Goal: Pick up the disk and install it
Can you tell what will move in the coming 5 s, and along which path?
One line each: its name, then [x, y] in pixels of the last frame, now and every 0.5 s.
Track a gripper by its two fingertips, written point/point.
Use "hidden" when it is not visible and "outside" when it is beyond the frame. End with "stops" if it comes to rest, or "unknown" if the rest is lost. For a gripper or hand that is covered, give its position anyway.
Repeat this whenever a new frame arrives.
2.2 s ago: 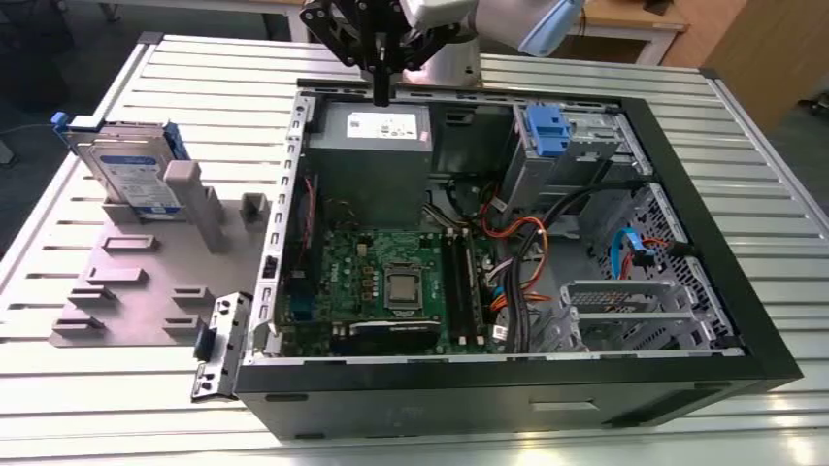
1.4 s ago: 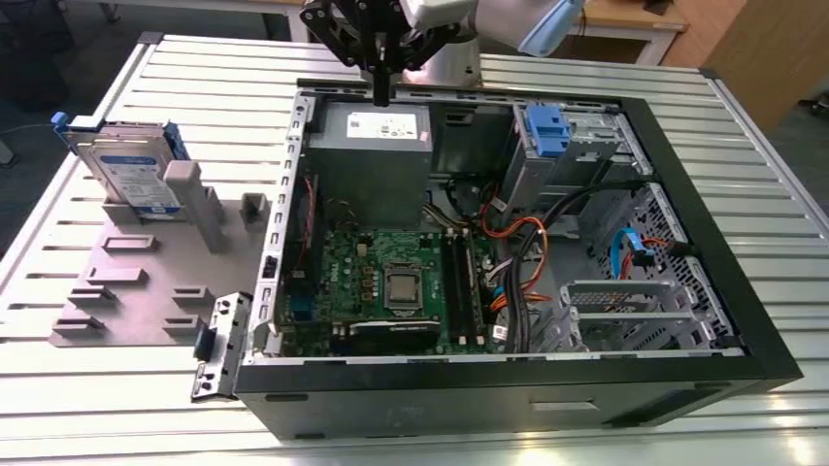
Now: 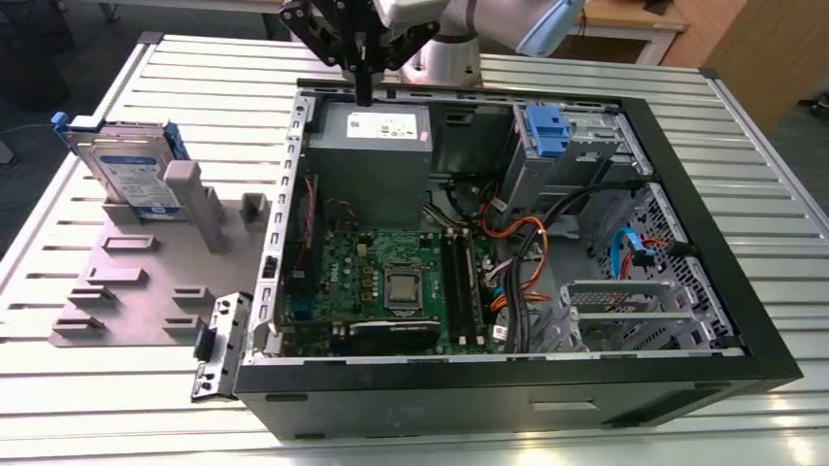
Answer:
gripper: [368, 105]/[368, 105] [357, 105]/[357, 105] [346, 104]/[345, 104] [335, 103]/[334, 103] [324, 103]/[323, 103] [313, 102]/[312, 102] [303, 101]/[302, 101] [292, 100]/[292, 100] [281, 98]/[281, 98] [271, 97]/[271, 97] [263, 96]/[262, 96]

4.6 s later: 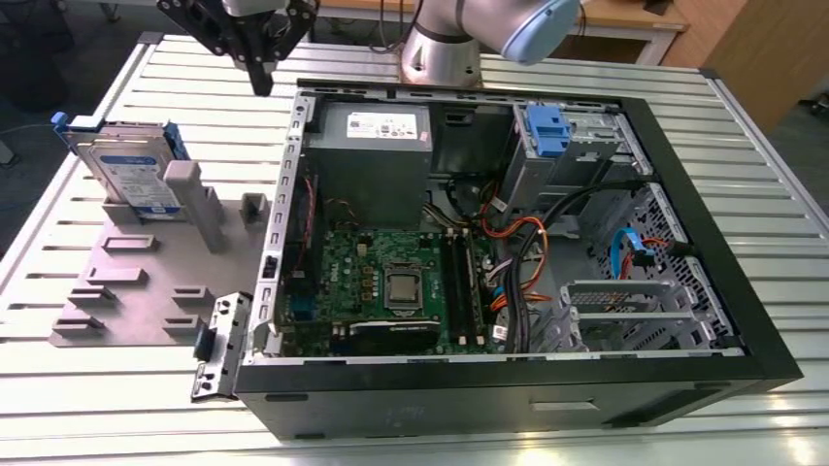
gripper: [270, 97]/[269, 97] [261, 95]/[260, 95] [251, 94]/[251, 94] [240, 92]/[239, 92] [227, 92]/[227, 92] [214, 94]/[213, 94] [204, 97]/[204, 97] [193, 100]/[192, 100] [179, 101]/[179, 101] [170, 103]/[169, 103] [168, 103]/[168, 103]

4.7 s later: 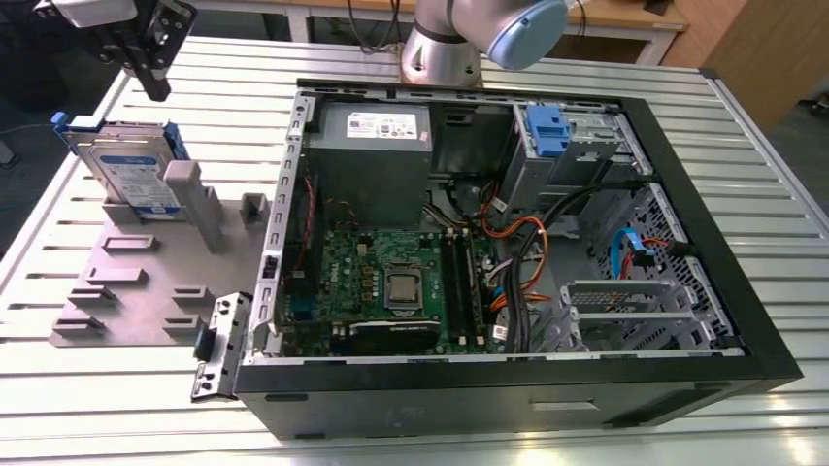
gripper: [168, 103]/[168, 103] [168, 103]/[167, 103] [167, 104]/[167, 104] [163, 106]/[162, 106] [157, 112]/[157, 112] [149, 115]/[149, 115] [135, 118]/[135, 118] [127, 120]/[127, 120] [121, 122]/[121, 122] [115, 124]/[114, 124] [112, 125]/[112, 125]

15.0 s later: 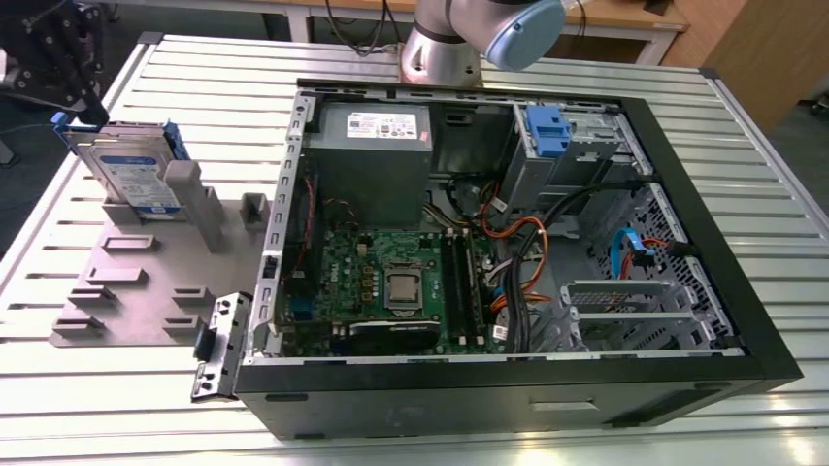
gripper: [103, 129]/[103, 129] [106, 129]/[105, 130] [106, 130]/[106, 130] [111, 130]/[111, 130] [120, 130]/[120, 131] [123, 128]/[123, 129] [121, 128]/[121, 128] [116, 129]/[115, 129] stops

